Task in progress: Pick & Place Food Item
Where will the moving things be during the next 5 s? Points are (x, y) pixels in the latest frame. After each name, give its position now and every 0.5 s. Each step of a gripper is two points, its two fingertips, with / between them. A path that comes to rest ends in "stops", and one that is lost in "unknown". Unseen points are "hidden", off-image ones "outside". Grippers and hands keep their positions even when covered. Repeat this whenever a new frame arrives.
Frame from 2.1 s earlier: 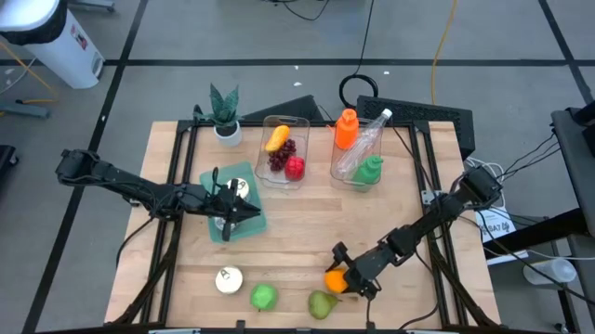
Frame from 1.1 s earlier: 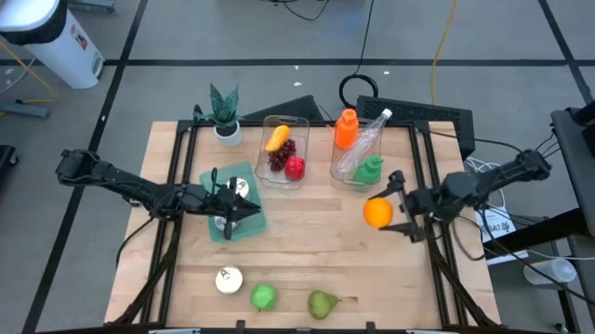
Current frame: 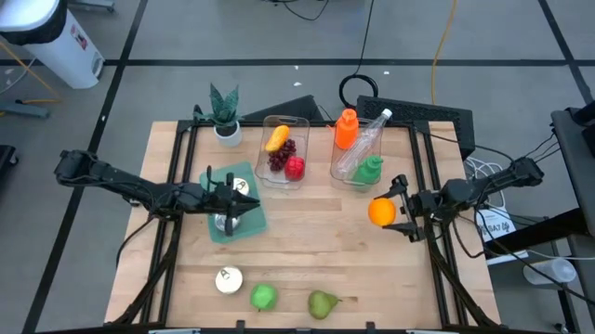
orange: (382, 212) (379, 212) (376, 210) (372, 208) (368, 207) (335, 180) (310, 163) (297, 158) (284, 154) (282, 157) (281, 160)
robot's left gripper: (260, 202)/(260, 205) (255, 195)/(255, 198) (254, 188)/(254, 191) (253, 184)/(254, 187) (253, 179)/(254, 182) stops
robot's right gripper: (383, 225)/(376, 201) (380, 224)/(374, 201) (376, 223)/(370, 200) (373, 223)/(368, 199) (368, 219)/(365, 195) (338, 200)/(339, 176) (297, 167)/(302, 146) (282, 166)/(285, 147) (278, 162)/(282, 144) (277, 163)/(281, 144) (277, 168)/(280, 148)

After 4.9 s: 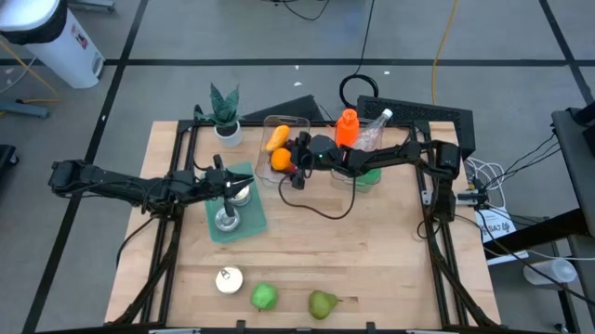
orange: (282, 160) (278, 162) (272, 170) stops
robot's left gripper: (253, 176)/(254, 179) (253, 176)/(254, 179) (253, 176)/(254, 179) (253, 176)/(254, 179) (254, 179)/(254, 182) (254, 180)/(255, 183) (254, 181)/(254, 184) (253, 182)/(254, 185) (253, 182)/(254, 185) (254, 202)/(254, 205) (238, 239)/(238, 243)
robot's right gripper: (277, 168)/(281, 148) (277, 170)/(281, 147) (287, 159)/(289, 134) (379, 138)/(379, 133) (405, 184)/(405, 184) (385, 197)/(385, 197) (385, 214)/(385, 214) (384, 216)/(384, 216) (383, 216)/(383, 216) (383, 216)/(383, 216) (387, 213)/(387, 213)

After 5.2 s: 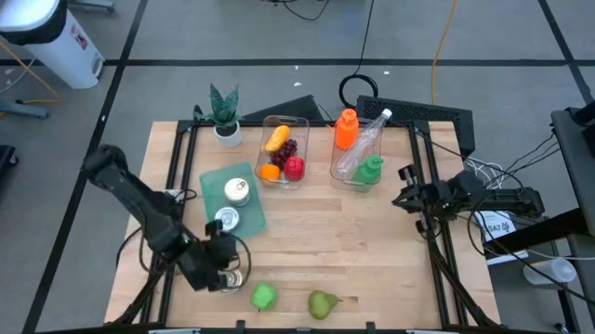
short can with blue label: (229, 279) (229, 279) (229, 279) (230, 277) (243, 262) (257, 252) (271, 243) (277, 239) (277, 239) (279, 239) (283, 239)
robot's left gripper: (239, 256)/(239, 259) (236, 278)/(238, 288) (227, 294)/(229, 309) (225, 290)/(225, 302) (237, 274)/(236, 285) (273, 250)/(270, 261) (286, 252)/(282, 262) (286, 246)/(282, 257) (263, 234)/(263, 247) (264, 253)/(264, 256) (263, 241)/(263, 244)
robot's right gripper: (394, 203)/(394, 203) (392, 186)/(392, 186) (392, 186)/(392, 186) (391, 186)/(391, 186) (391, 186)/(391, 186) (390, 186)/(390, 186) (388, 188)/(388, 188) (387, 188)/(387, 188) (372, 210)/(372, 210) (366, 208)/(366, 208) (367, 207)/(367, 207)

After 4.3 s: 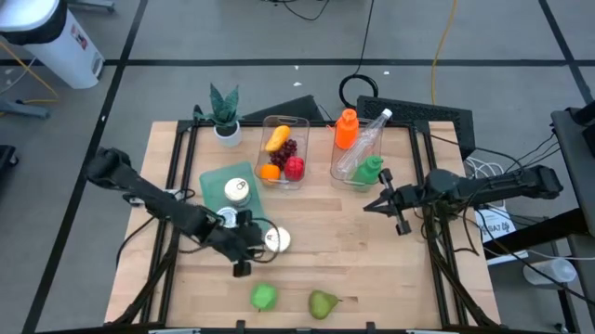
short can with blue label: (277, 239) (281, 239) (290, 239) (311, 240) (328, 245) (331, 245) (331, 245) (331, 245) (331, 245) (328, 244) (326, 243)
robot's left gripper: (265, 244)/(265, 252) (260, 250)/(260, 253) (276, 241)/(276, 244) (297, 231)/(297, 234) (315, 240)/(314, 243) (283, 227)/(282, 230) (272, 196)/(272, 199) stops
robot's right gripper: (364, 208)/(364, 208) (367, 207)/(367, 207) (367, 208)/(367, 208) (366, 208)/(366, 208) (365, 209)/(365, 209) (364, 217)/(364, 217) (348, 206)/(348, 206) (346, 230)/(344, 225) (341, 254)/(339, 249) (341, 256)/(338, 251) (340, 250)/(340, 250)

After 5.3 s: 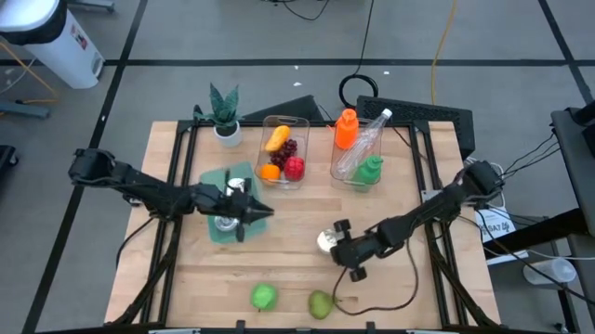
short can with blue label: (329, 241) (337, 241) (331, 245) (326, 249) (326, 244) (326, 242) (306, 236) (260, 221) (233, 218) stops
robot's left gripper: (274, 210)/(274, 214) (309, 232)/(307, 236) (319, 234)/(312, 255) (319, 233)/(311, 257) (326, 229)/(321, 254) (327, 233)/(324, 248) (316, 230)/(316, 241) (251, 211)/(255, 222) (219, 207)/(222, 218) (214, 206)/(217, 216) (215, 204)/(219, 213)
robot's right gripper: (337, 252)/(337, 252) (338, 253)/(338, 253) (336, 253)/(336, 253) (326, 250)/(326, 250) (321, 237)/(321, 237) (321, 238)/(321, 238) (324, 243)/(322, 236) (350, 238)/(347, 229) (364, 220)/(364, 219) stops

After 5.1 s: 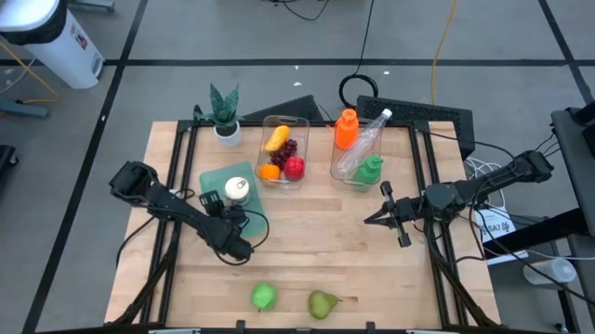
short can with blue label: (234, 216) (237, 220) (235, 220) (225, 216) (226, 218) (229, 220) (224, 211) (213, 198) (207, 193) stops
robot's left gripper: (215, 203)/(219, 213) (218, 211)/(224, 228) (216, 216)/(222, 235) (203, 216)/(209, 225) (203, 215)/(209, 224) (209, 220)/(219, 239) (196, 216)/(203, 227) (201, 220)/(202, 223) (210, 213)/(212, 216) (239, 206)/(241, 209) (261, 229)/(260, 232)

